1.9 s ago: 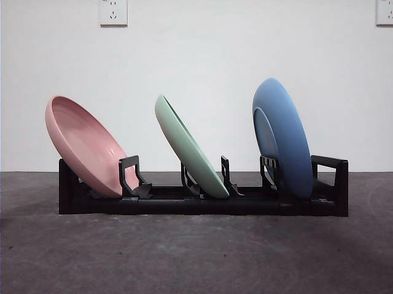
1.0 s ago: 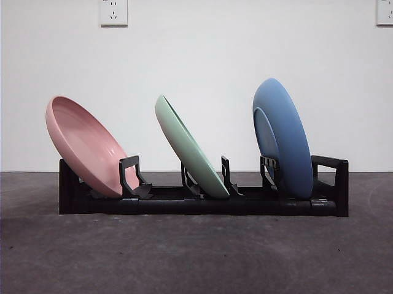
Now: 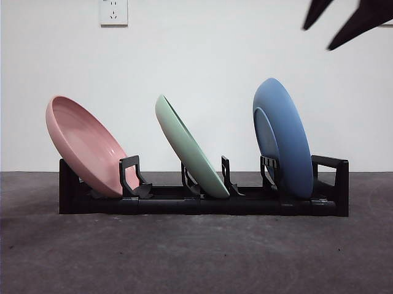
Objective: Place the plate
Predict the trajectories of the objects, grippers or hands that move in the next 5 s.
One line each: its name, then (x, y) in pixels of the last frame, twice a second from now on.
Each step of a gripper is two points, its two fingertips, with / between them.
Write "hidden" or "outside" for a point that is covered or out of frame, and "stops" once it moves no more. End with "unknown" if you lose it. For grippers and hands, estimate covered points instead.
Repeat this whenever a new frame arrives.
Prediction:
blue plate: (282, 138) (282, 138) (278, 132) (288, 50) (321, 43) (261, 118) (204, 203) (198, 246) stops
left gripper: outside outside outside outside outside outside outside outside outside (13, 64)/(65, 58) (29, 89)/(73, 92)
right gripper: (305, 29)/(329, 50) (257, 77)/(276, 89) (257, 91)/(263, 91) outside outside (170, 124)/(184, 115) (147, 206)/(161, 193) (149, 256)/(174, 234) (254, 45)/(279, 57) outside outside

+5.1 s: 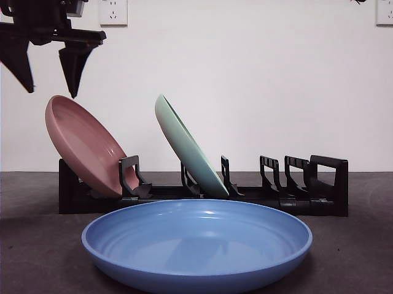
blue plate: (198, 246) (198, 246) (198, 246) (198, 246) (198, 246) (198, 246) (203, 250) (207, 252) stops
pink plate: (91, 147) (90, 146) (78, 133) (44, 77) (53, 55) (118, 137) (180, 204) (204, 236) stops
left gripper: (31, 92)/(74, 97) (41, 105)/(68, 109) (41, 92)/(49, 95) (4, 27)/(6, 31) outside (61, 142)/(77, 146) (83, 174)/(98, 177) (84, 178)/(114, 169) (54, 113)/(93, 100) outside outside
right gripper: outside outside outside outside outside outside outside outside outside (180, 19)/(215, 48) (142, 81)/(171, 100)

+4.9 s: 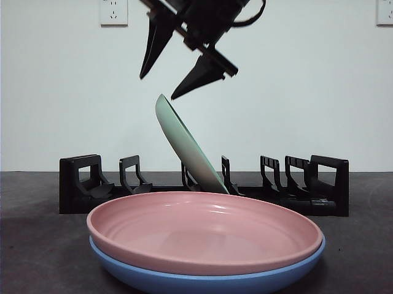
green plate: (191, 147) (190, 146) (182, 79) (199, 12) (238, 75) (221, 180) (206, 226) stops
right gripper: (141, 78)/(172, 99) (151, 99)/(163, 104) (147, 28)/(154, 28) outside (171, 3)/(183, 0) (148, 168)/(162, 156) (133, 239)/(157, 217) (173, 58)/(204, 62) (345, 40)/(362, 36) (343, 36)/(350, 35) (342, 34)/(346, 35)

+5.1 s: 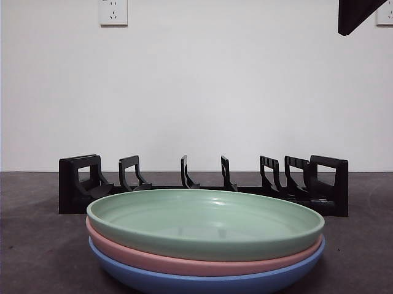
right gripper: (342, 34)/(346, 35) (342, 34)/(346, 35) (342, 34)/(346, 35) (344, 26)/(347, 27) outside outside outside outside outside outside outside

